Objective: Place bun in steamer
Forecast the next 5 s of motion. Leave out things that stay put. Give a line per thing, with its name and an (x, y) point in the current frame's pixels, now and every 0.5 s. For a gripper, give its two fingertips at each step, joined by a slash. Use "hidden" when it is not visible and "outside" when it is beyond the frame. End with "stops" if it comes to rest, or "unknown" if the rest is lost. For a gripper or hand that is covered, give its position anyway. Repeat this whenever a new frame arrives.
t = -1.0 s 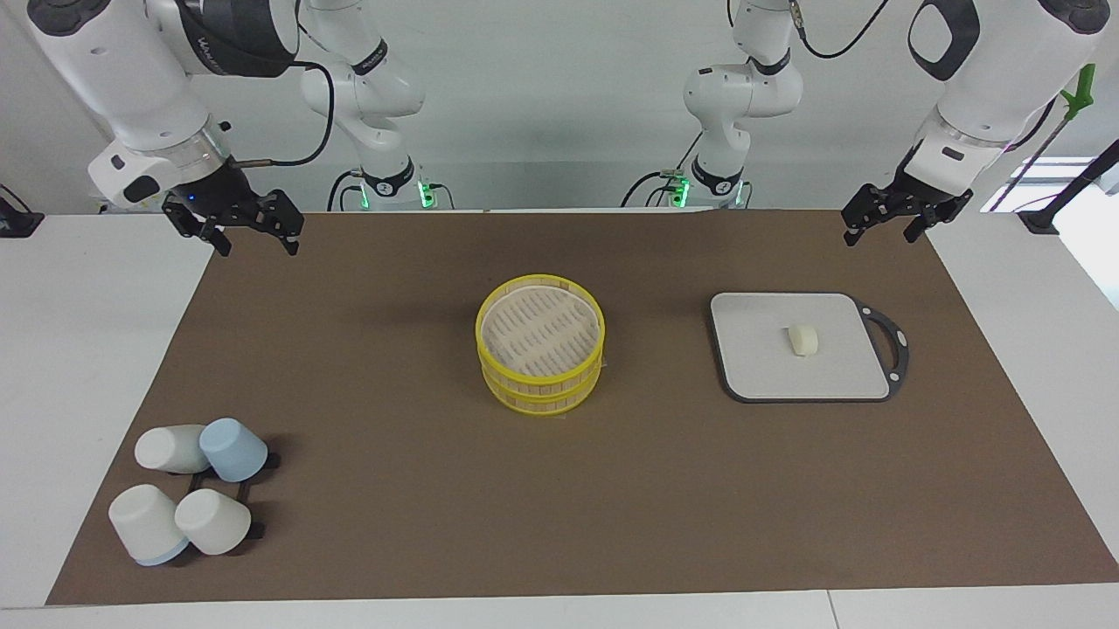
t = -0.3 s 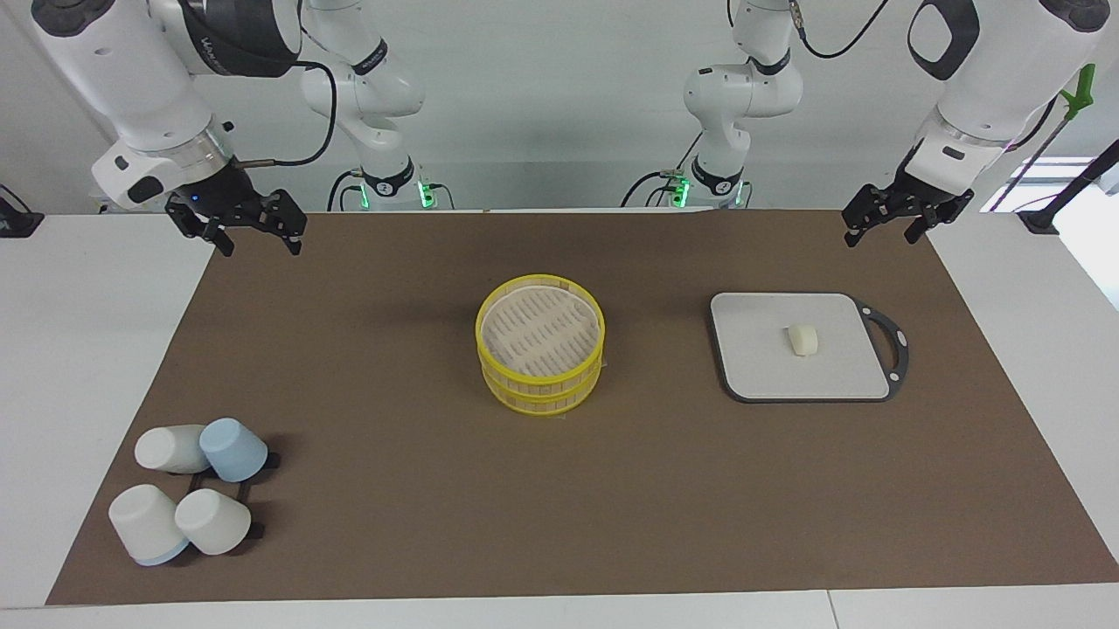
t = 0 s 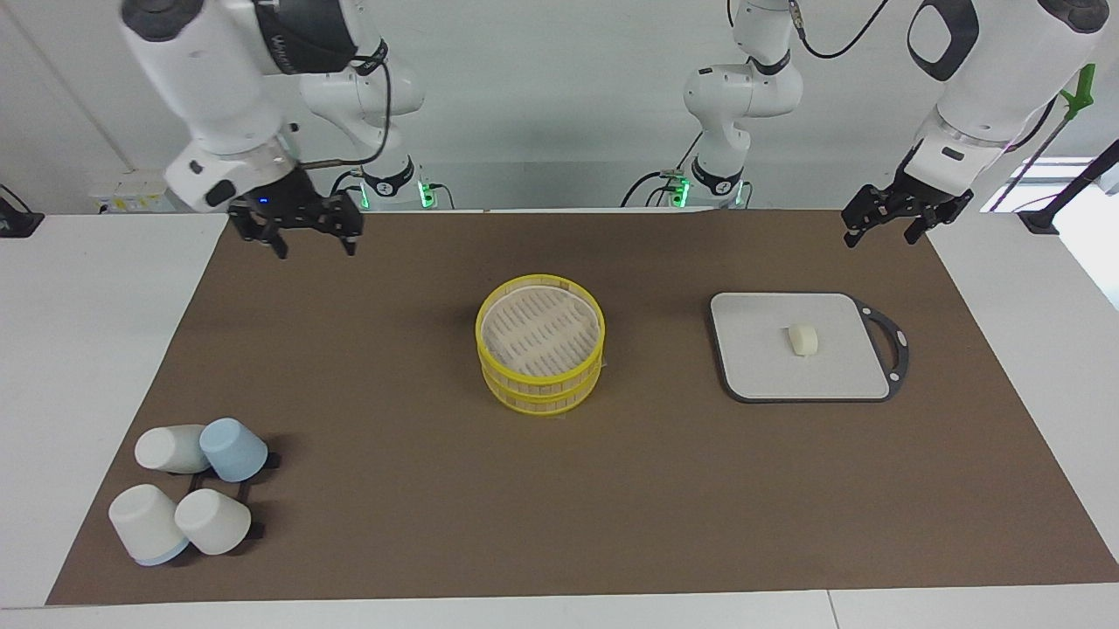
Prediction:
yellow-rimmed steamer lid: (540, 334) (540, 334) (540, 334) (540, 334) (473, 328) (385, 320) (315, 314) (293, 313) (297, 313) (358, 317) (477, 322)
small white bun: (803, 339) (803, 339) (803, 339) (803, 339) (760, 338) (704, 336) (633, 339) (555, 347) stops
robot's left gripper: (851, 249)/(906, 245) (811, 302)/(857, 297) (786, 340)/(830, 340) (786, 342)/(827, 343) (803, 345)/(816, 345) (797, 339)/(812, 337) (615, 337)/(631, 333) (543, 355)/(560, 353) (534, 357)/(575, 351) (634, 323)/(681, 305) (826, 289)/(875, 275)
robot's right gripper: (395, 257)/(457, 257) (561, 304)/(615, 304) (581, 322)/(627, 319) (590, 322)/(604, 321) (591, 320)/(596, 320) (504, 315)/(510, 315) (374, 307)/(380, 306) (369, 302)/(375, 301) (371, 302)/(377, 301) (404, 316)/(410, 315) (580, 304)/(585, 303)

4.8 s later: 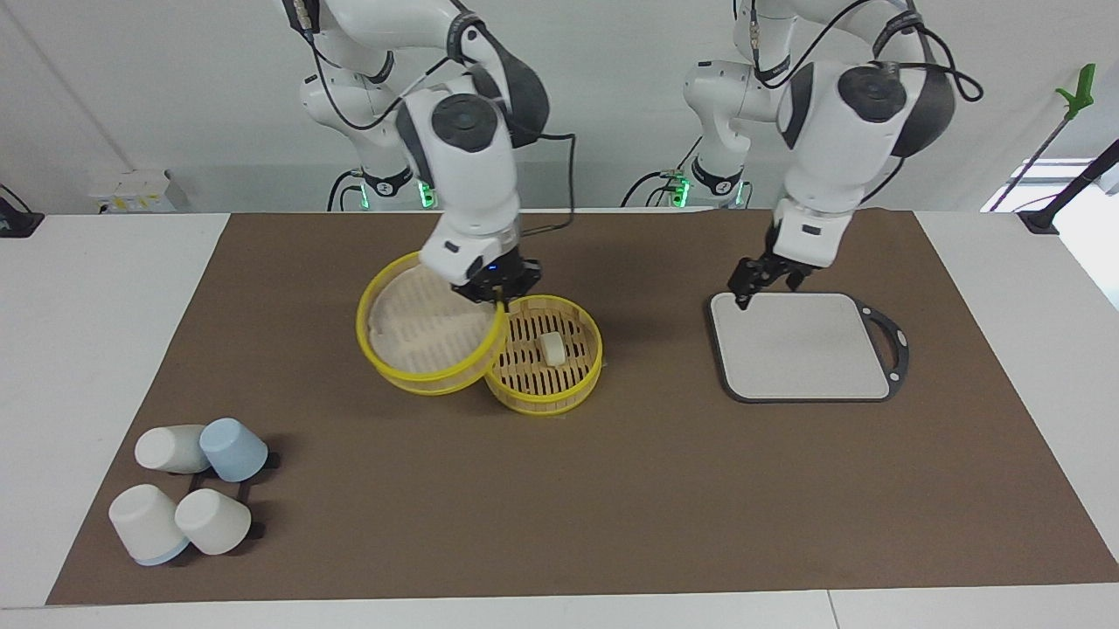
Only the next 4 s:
yellow-rimmed steamer lid: (432, 321) (537, 323) (542, 327) stops
robot's left gripper: (761, 305)/(808, 287) (847, 276)/(898, 266) (845, 245)/(898, 238) (840, 241)/(893, 236) (843, 257)/(897, 251) (847, 241)/(903, 236) stops
robot's right gripper: (536, 304)/(541, 303) (596, 322)/(600, 321) (604, 325)/(609, 324) (603, 327)/(607, 326) (596, 329)/(601, 328) (586, 333)/(606, 330) (506, 326)/(560, 326) (330, 261)/(391, 264) (306, 242)/(366, 244)

